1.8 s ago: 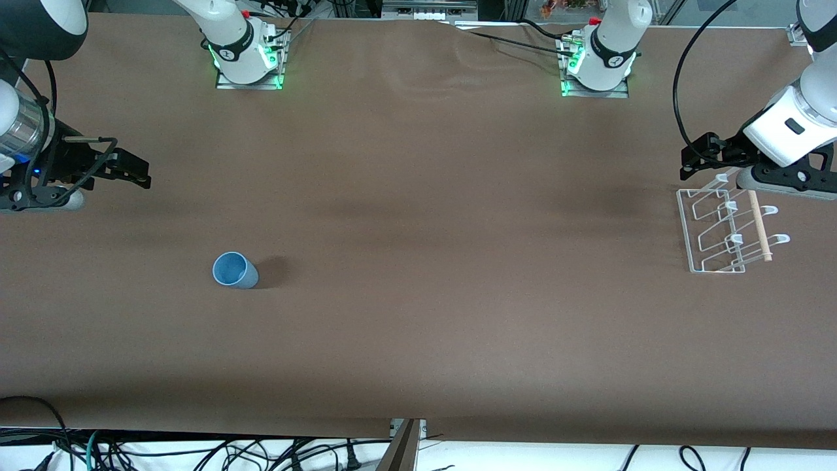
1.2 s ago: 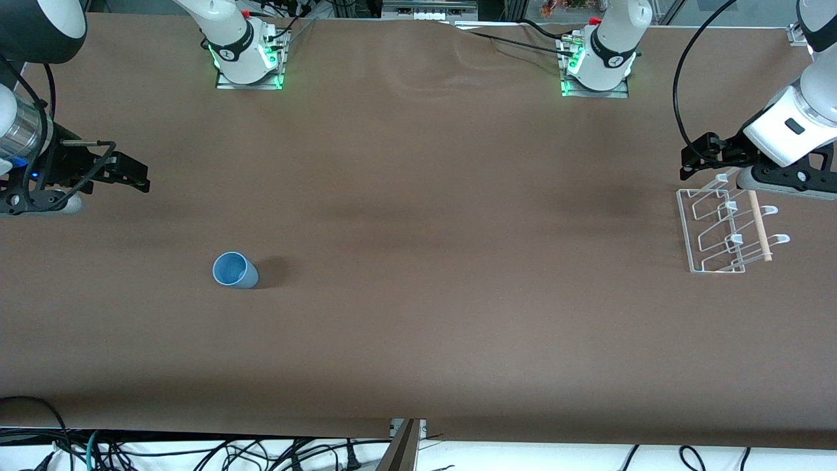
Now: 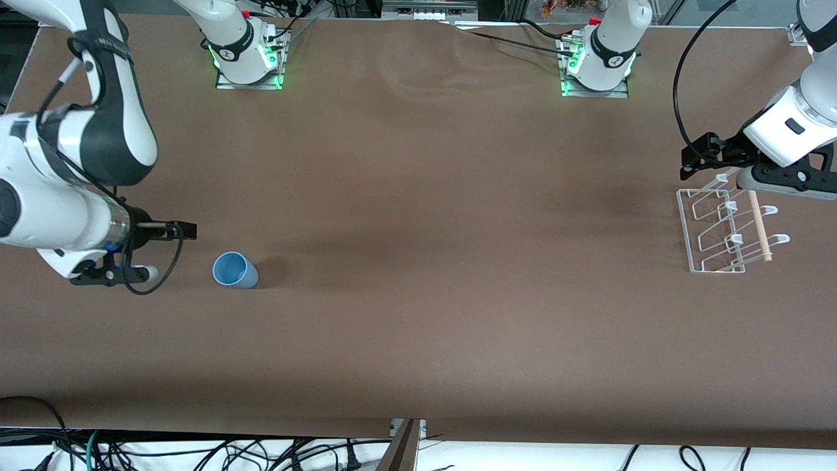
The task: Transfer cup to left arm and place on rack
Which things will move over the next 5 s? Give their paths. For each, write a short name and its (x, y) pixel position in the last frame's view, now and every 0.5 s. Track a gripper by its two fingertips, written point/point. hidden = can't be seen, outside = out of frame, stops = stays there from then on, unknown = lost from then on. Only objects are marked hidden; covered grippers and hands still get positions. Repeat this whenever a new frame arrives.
blue plastic cup: (235, 271) (235, 271) (235, 271) (235, 271) (239, 272) (249, 273) (292, 276) (363, 261) (406, 248) (450, 234) (478, 225)
robot's left gripper: (683, 176)/(734, 184) (683, 176)/(734, 184) (683, 176)/(734, 184) (685, 176)/(736, 184) (685, 176)/(736, 184) (682, 176)/(734, 184) (649, 173)/(699, 185) (585, 165)/(624, 186) (543, 169)/(571, 208) (516, 178)/(535, 225) (502, 196)/(519, 243)
robot's right gripper: (149, 236)/(192, 235) (172, 259)/(211, 258) (186, 269)/(223, 267) (193, 271)/(229, 270) (211, 271)/(221, 270) (224, 272)/(226, 272) (270, 276)/(272, 276) (348, 256)/(349, 256) (418, 239)/(419, 239) (445, 227)/(446, 228) (457, 217)/(458, 218)

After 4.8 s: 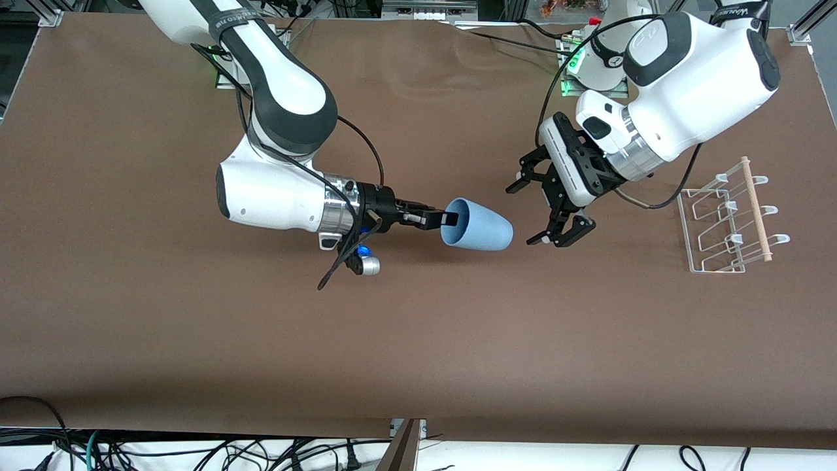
blue plastic cup: (476, 226) (480, 224) (477, 222) (477, 221) (487, 210) (561, 198) (649, 188) (731, 180) (731, 167) (727, 156) (727, 161)
robot's left gripper: (509, 194)/(528, 241) (493, 202)/(508, 248) (477, 209)/(490, 250) (477, 212)/(488, 248) (485, 198)/(493, 235) (554, 179)/(559, 215) (651, 163)/(661, 197) (729, 164)/(739, 197) (742, 155)/(742, 185) (736, 144)/(739, 170) (752, 152)/(754, 178)
robot's right gripper: (454, 219)/(456, 219) (458, 216)/(460, 217) (459, 215)/(460, 215) (457, 214)/(462, 217) (427, 222)/(446, 236) (378, 232)/(399, 248) (283, 253)/(314, 261) (192, 263)/(229, 273) (121, 248)/(166, 254) (70, 213)/(123, 219) (85, 192)/(137, 196)

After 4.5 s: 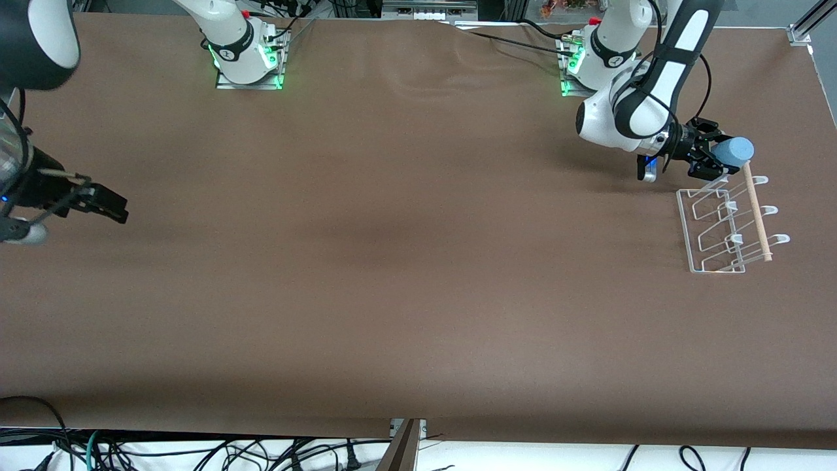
blue plastic cup: (727, 156) (727, 161) (726, 167) (722, 173) (713, 179) (704, 185) stops
robot's left gripper: (736, 144)/(739, 170) (752, 152)/(754, 178) (744, 155)/(745, 180) (731, 161)/(732, 185) (720, 162)/(721, 186) (717, 163)/(718, 191) (739, 163)/(745, 190) (734, 156)/(757, 180) (676, 163)/(716, 180) (649, 178)/(697, 191) (693, 180)/(743, 189)
robot's right gripper: (69, 212)/(122, 218) (86, 191)/(138, 196) stops

